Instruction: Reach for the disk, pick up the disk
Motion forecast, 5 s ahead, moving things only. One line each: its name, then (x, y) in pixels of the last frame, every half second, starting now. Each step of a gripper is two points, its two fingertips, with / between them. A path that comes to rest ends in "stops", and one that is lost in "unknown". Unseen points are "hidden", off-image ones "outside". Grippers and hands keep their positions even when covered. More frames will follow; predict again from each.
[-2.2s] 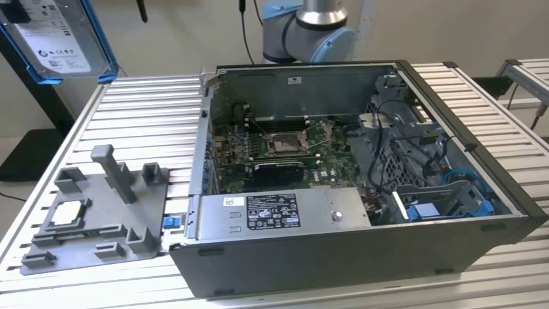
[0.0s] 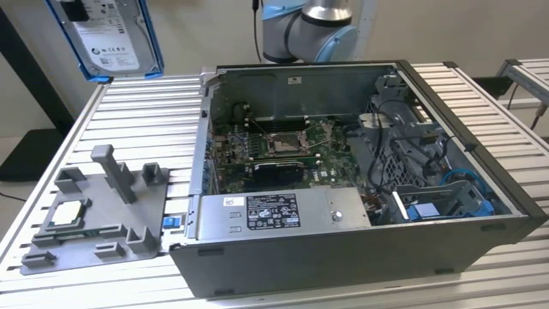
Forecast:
hard disk in blue caddy: (100, 16) (116, 16) (131, 15) (145, 15) (159, 14) (173, 14) (187, 13) (201, 13) (213, 12) (225, 12) (237, 11)
gripper: (80, 21)/(80, 21) (95, 20)/(95, 20) (111, 19)/(111, 19) (126, 19)/(126, 19) (140, 18)/(140, 18) (155, 18)/(155, 18) (169, 17)/(169, 17) (182, 17)/(182, 17) (194, 17)/(194, 17) (206, 16)/(206, 16) (217, 16)/(217, 16)

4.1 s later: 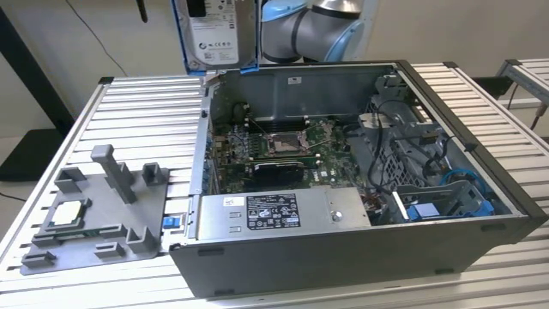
hard disk in blue caddy: (215, 12) (227, 11) (239, 11) (252, 11) (264, 10) (276, 9) (288, 9) (297, 9) (309, 8) (321, 8) (335, 8)
gripper: (196, 16)/(196, 16) (208, 16)/(208, 16) (220, 16)/(220, 16) (231, 15)/(231, 15) (243, 15)/(243, 15) (256, 14)/(256, 14) (269, 14)/(269, 14) (280, 14)/(280, 14) (290, 13)/(290, 13) (302, 13)/(302, 13) (314, 14)/(314, 14)

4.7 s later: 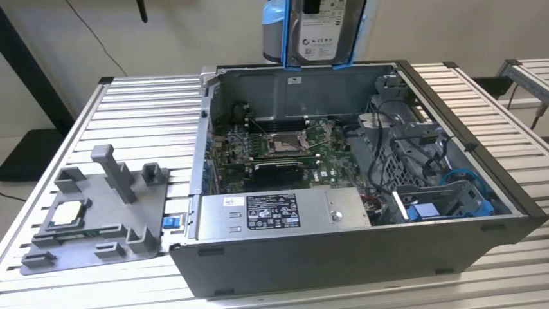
hard disk in blue caddy: (326, 8) (341, 8) (356, 7) (371, 7) (383, 7) (395, 6) (407, 6) (416, 6) stops
gripper: (306, 13)/(306, 13) (321, 13)/(321, 13) (337, 13)/(337, 13) (352, 13)/(352, 13) (368, 12)/(368, 12) (383, 12)/(383, 12) (396, 11)/(396, 11) (399, 11)/(399, 11) stops

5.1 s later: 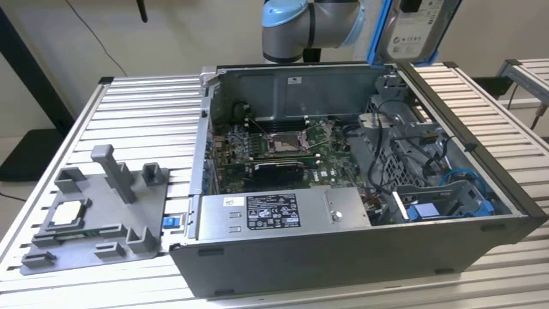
hard disk in blue caddy: (420, 7) (425, 11) (431, 15) (437, 20) (443, 25) (450, 31) (458, 38) (465, 45) (472, 51) (482, 61) (493, 74)
gripper: (403, 12)/(403, 12) (407, 16)/(407, 16) (413, 20)/(413, 20) (419, 26)/(419, 26) (425, 31)/(425, 31) (431, 37)/(431, 37) (437, 43)/(437, 43) (443, 49)/(443, 49) (450, 57)/(450, 57) (460, 66)/(460, 66) (471, 80)/(471, 80)

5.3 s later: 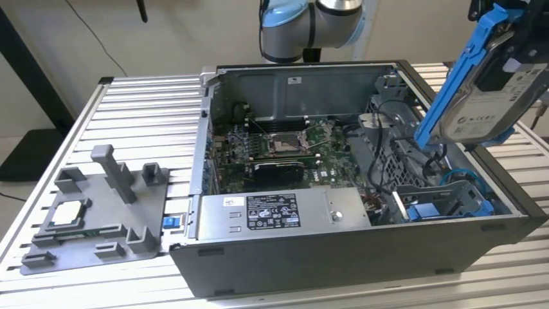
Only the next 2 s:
hard disk in blue caddy: (499, 82) (503, 92) (504, 99) (500, 101) (496, 103)
gripper: (476, 88)/(476, 88) (481, 100)/(481, 100) (480, 104)/(480, 104) (475, 106)/(475, 106) (471, 108)/(471, 108)

